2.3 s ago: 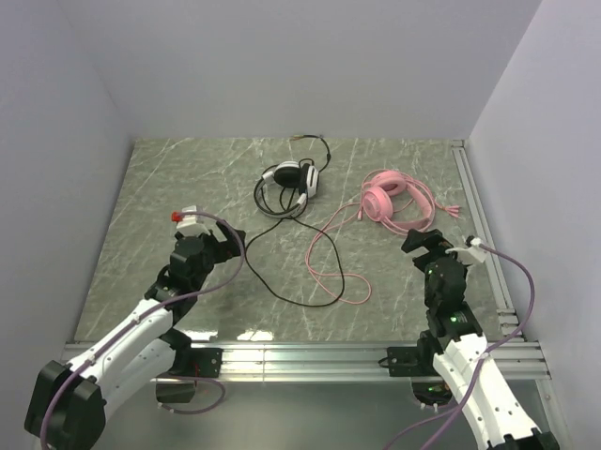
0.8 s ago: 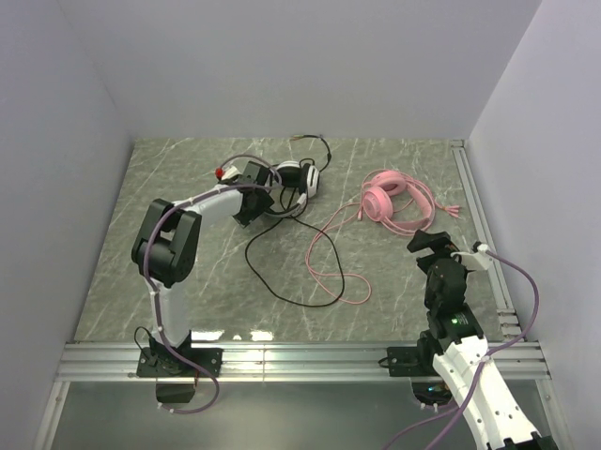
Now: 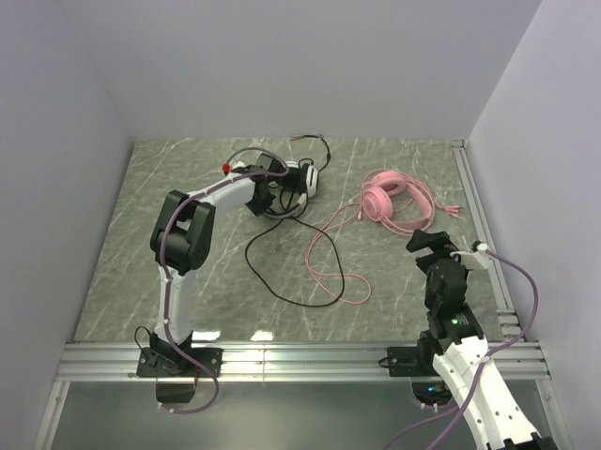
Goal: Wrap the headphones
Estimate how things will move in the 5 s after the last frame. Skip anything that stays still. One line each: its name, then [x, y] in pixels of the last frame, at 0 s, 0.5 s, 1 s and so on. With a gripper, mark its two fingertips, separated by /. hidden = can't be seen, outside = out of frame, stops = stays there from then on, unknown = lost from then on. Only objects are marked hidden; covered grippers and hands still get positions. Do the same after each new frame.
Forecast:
black and white wired headphones: [289, 186] [287, 192] [285, 201] [286, 215] [290, 218] [294, 221] [294, 229] [290, 253] [286, 279] [289, 271] [296, 243]
left gripper: [265, 195]/[257, 202] [252, 199]/[245, 205] [242, 205]/[236, 210] [241, 214]/[236, 219] [248, 217]/[243, 223] [255, 220]/[250, 226] [260, 227]/[254, 233] [262, 245]/[256, 251] [262, 261]/[256, 267] [263, 256]/[257, 262] [265, 243]/[260, 249]
right gripper: [407, 247]/[417, 262] [392, 241]/[399, 262] [376, 238]/[375, 263] [352, 247]/[339, 265] [325, 255]/[320, 273] [297, 263]/[302, 281] [290, 264]/[296, 279] [303, 247]/[306, 258] [300, 232]/[302, 238] [300, 232]/[303, 238] [304, 250]/[305, 261]

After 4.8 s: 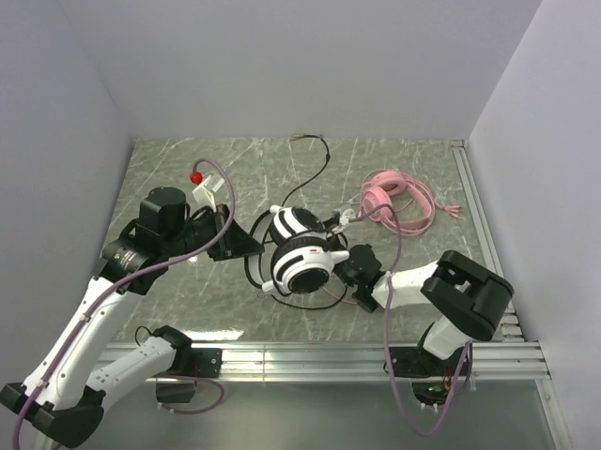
black and white wired headphones: [294, 251] [298, 232] [295, 210] [286, 192] [284, 194] [283, 202] [290, 232] [296, 274] [299, 303] [299, 296] [292, 265]
left gripper: [265, 247]/[259, 252] [266, 239]/[260, 245] [263, 225]/[257, 231] [257, 211]/[251, 218] [254, 213]/[248, 219] [253, 219]/[247, 225] [257, 239]/[251, 246] [263, 265]/[256, 271] [264, 280]/[256, 286] [261, 273]/[253, 279] [261, 249]/[253, 254]
right gripper: [306, 238]/[309, 246] [294, 258]/[293, 273] [278, 258]/[279, 279] [272, 255]/[276, 278] [268, 253]/[270, 273] [274, 255]/[274, 270] [298, 252]/[298, 259] [302, 232]/[304, 237] [296, 214]/[298, 219] [299, 206]/[301, 210] [306, 210]/[309, 214]

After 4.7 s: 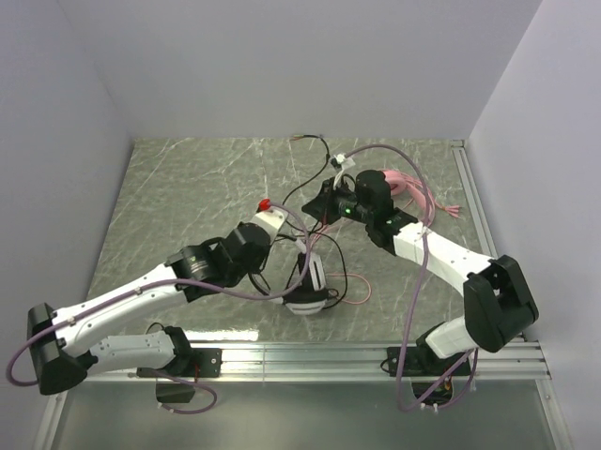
black and white wired headphones: [297, 279] [287, 253] [268, 211] [251, 161] [256, 158] [275, 194] [293, 228] [302, 249] [312, 268] [315, 239] [313, 204]
left gripper: [260, 263]/[252, 268] [263, 237]/[254, 241] [248, 198]/[239, 203] [224, 155]/[216, 160] [226, 155]/[218, 160] [244, 189]/[236, 194] [259, 219]/[251, 224] [265, 238]/[256, 242] [272, 255]/[263, 260] [281, 233]/[273, 238] [286, 202]/[278, 206]
right gripper: [301, 207]/[304, 211] [310, 213]/[313, 217] [309, 221]/[312, 225] [295, 234]/[298, 237] [292, 239]/[295, 243] [300, 233]/[303, 237] [307, 225]/[310, 229] [315, 217]/[317, 221] [320, 211]/[322, 215] [326, 217]/[329, 222] [323, 228]/[325, 233]

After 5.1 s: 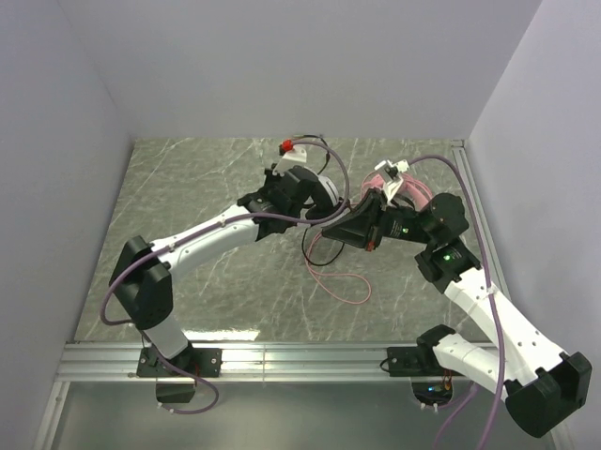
black and white wired headphones: [313, 197] [310, 237] [306, 263] [308, 239] [310, 220] [311, 221] [315, 226] [323, 238] [337, 236] [352, 224] [358, 195]
left gripper: [287, 195]/[279, 200] [273, 225]/[264, 230] [265, 237]/[256, 243] [267, 217]/[259, 222] [270, 201]/[261, 206] [270, 204]/[262, 210] [274, 210]/[266, 215] [283, 220]/[275, 225] [297, 221]/[289, 225] [314, 210]/[305, 214] [323, 186]/[315, 191]
right gripper: [321, 231]/[323, 235] [330, 215]/[332, 219] [335, 212]/[338, 216] [334, 218]/[337, 222] [334, 221]/[336, 225] [339, 210]/[341, 214] [341, 200]/[343, 204] [335, 192]/[338, 195] [332, 185]/[334, 189] [332, 184]/[334, 188] [332, 194]/[334, 197]

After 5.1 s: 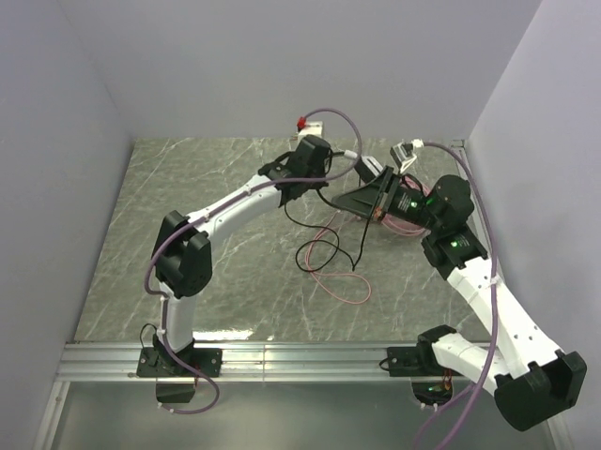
black and white wired headphones: [357, 183] [340, 150] [310, 124] [307, 148] [304, 204] [303, 239] [306, 271] [317, 308] [313, 309] [305, 299] [292, 267]
left gripper: [324, 176]/[316, 181] [303, 154]/[296, 159] [269, 138]/[262, 144] [263, 158]/[257, 165] [262, 211]/[255, 217] [264, 243]/[259, 249] [274, 263]/[267, 269] [288, 287]/[280, 292] [283, 285]/[275, 290] [272, 275]/[263, 279] [262, 251]/[253, 255]
right gripper: [332, 199]/[334, 202] [321, 232]/[323, 236] [322, 239]/[325, 243] [324, 238]/[327, 241] [328, 232]/[330, 236] [332, 235]/[334, 238] [334, 225]/[336, 229] [337, 208]/[340, 212] [349, 199]/[351, 203] [363, 194]/[365, 197] [365, 197]/[367, 201]

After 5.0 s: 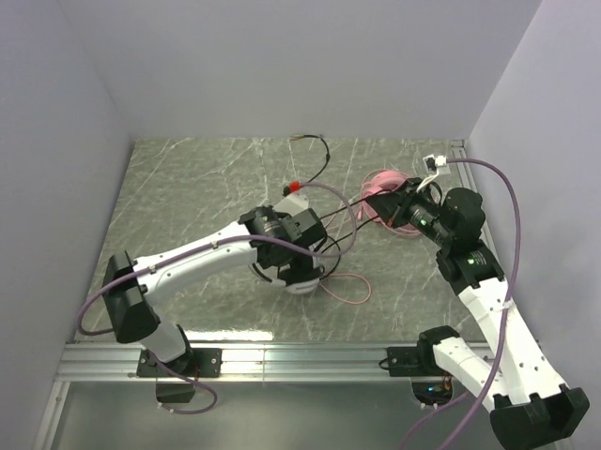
black and white wired headphones: [291, 264] [284, 207] [289, 211] [289, 221] [285, 224] [280, 222] [290, 210] [302, 182] [304, 155] [308, 173] [314, 204]
left gripper: [261, 248]/[253, 253] [251, 194]/[242, 199] [256, 197]/[248, 202] [255, 207]/[246, 212] [251, 209]/[243, 214] [248, 206]/[239, 211] [257, 200]/[248, 204] [265, 184]/[257, 189] [261, 166]/[254, 172] [261, 181]/[254, 187] [263, 207]/[256, 214]
right gripper: [365, 198]/[367, 202] [350, 217]/[352, 222] [361, 217]/[363, 221] [373, 216]/[375, 220] [377, 213]/[380, 217] [375, 212]/[378, 216] [355, 223]/[358, 226] [323, 246]/[326, 249] [305, 261]/[308, 264] [310, 255]/[313, 259] [317, 247]/[320, 251]

